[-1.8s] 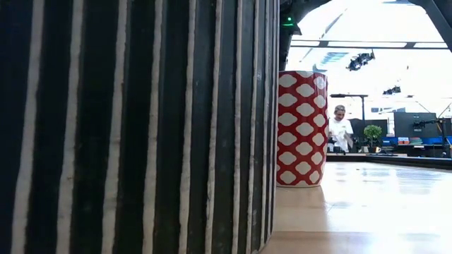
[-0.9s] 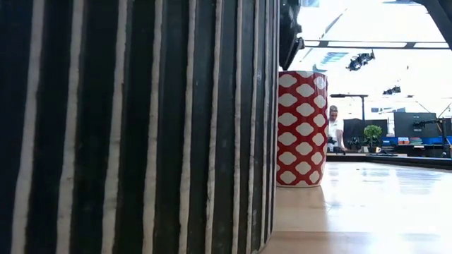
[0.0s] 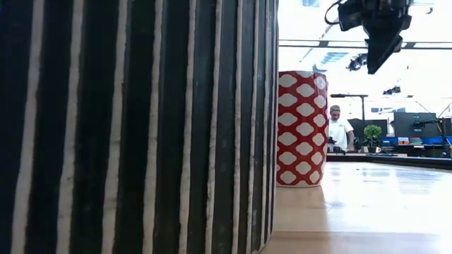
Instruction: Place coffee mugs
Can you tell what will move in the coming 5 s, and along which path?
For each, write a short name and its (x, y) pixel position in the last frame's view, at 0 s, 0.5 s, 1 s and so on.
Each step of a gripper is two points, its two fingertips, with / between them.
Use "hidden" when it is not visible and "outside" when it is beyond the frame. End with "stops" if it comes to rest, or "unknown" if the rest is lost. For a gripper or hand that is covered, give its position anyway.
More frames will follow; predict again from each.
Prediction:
robot's left gripper: (233, 23)/(234, 18) (237, 81)/(240, 78) (235, 102)/(239, 101) (237, 120)/(241, 121) (243, 116)/(243, 116) (227, 71)/(227, 71) (220, 65)/(220, 65) (210, 66)/(210, 66) (211, 83)/(211, 83) (211, 100)/(211, 100) (210, 103)/(210, 103)
robot's right gripper: (370, 69)/(371, 73) (370, 78)/(370, 82) (368, 78)/(367, 82) (367, 78)/(366, 82) (364, 79)/(364, 83) (363, 79)/(362, 83) (355, 75)/(355, 79) (351, 76)/(352, 79) stops

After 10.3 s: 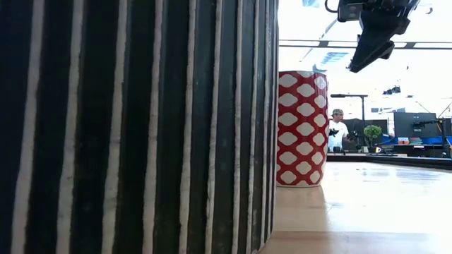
robot's left gripper: (214, 104)/(216, 104) (212, 105)/(215, 105) (211, 103)/(216, 104) (219, 74)/(224, 71) (220, 73)/(223, 69) (217, 93)/(220, 91) (216, 101)/(218, 100) (216, 99)/(218, 98) (170, 49)/(168, 43) (66, 49)/(56, 41) (21, 62)/(7, 57)
robot's right gripper: (354, 66)/(354, 71) (354, 66)/(354, 71) (354, 66)/(354, 71) (353, 66)/(353, 71) (353, 66)/(353, 71) (353, 66)/(353, 71) (353, 66)/(353, 71) (353, 66)/(353, 71) (354, 66)/(353, 71) (331, 30)/(326, 38) (289, 58)/(287, 63)

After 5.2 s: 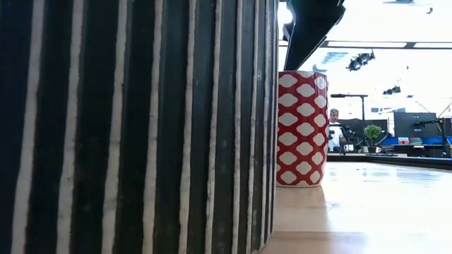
red and white patterned mug: (298, 128) (298, 128) (302, 128) (299, 128) (297, 128) (264, 107) hidden hidden hidden hidden hidden
robot's left gripper: (8, 72)/outside (1, 76)/outside (3, 76)/outside (7, 76)/outside (10, 75)/outside (11, 75)/outside (15, 75)/(0, 71) (26, 75)/(13, 72) (26, 75)/(13, 72) (27, 75)/(15, 72) (29, 74)/(17, 70)
robot's right gripper: (292, 70)/(290, 74) (291, 83)/(290, 86) (291, 108)/(291, 110) (283, 118)/(284, 120) (281, 118)/(282, 119) (264, 96)/(264, 96) (227, 60)/(227, 60) (211, 78)/(211, 78) (218, 101)/(218, 101) (220, 103)/(220, 103) (217, 108)/(217, 108)

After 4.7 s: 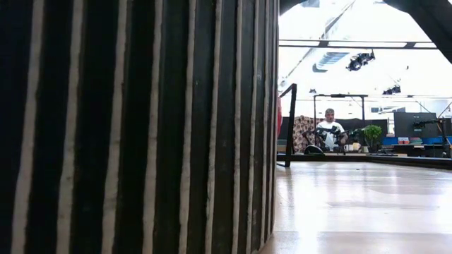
robot's left gripper: (28, 75)/(15, 72) (30, 73)/(18, 69) (30, 73)/(18, 69) (30, 73)/(18, 69) (30, 73)/(18, 69) (30, 73)/(18, 69) (30, 73)/(18, 69) (39, 72)/(28, 69) stops
robot's right gripper: (219, 107)/(219, 107) (218, 108)/(218, 108) (221, 109)/(221, 109) (223, 111)/(224, 111) (221, 111)/(222, 110) (219, 107)/(220, 106) (219, 97)/(220, 97) (212, 61)/(214, 63) (212, 84)/(213, 85) (216, 102)/(217, 103) (218, 104)/(220, 105)

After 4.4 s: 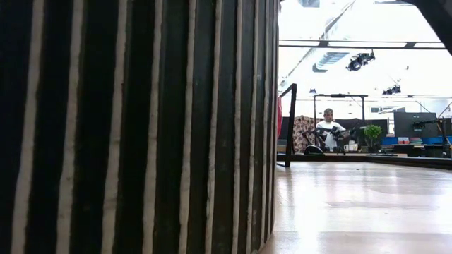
robot's left gripper: (41, 72)/(30, 69) (41, 72)/(31, 69) (41, 72)/(31, 69) (41, 72)/(31, 69) (41, 72)/(31, 69) (42, 72)/(31, 69) (42, 72)/(31, 69) (41, 72)/(31, 69) (49, 72)/(40, 70) stops
robot's right gripper: (215, 101)/(216, 102) (218, 104)/(219, 105) (222, 97)/(223, 99) (314, 76)/(311, 79) (411, 39)/(401, 46) outside outside outside outside outside outside

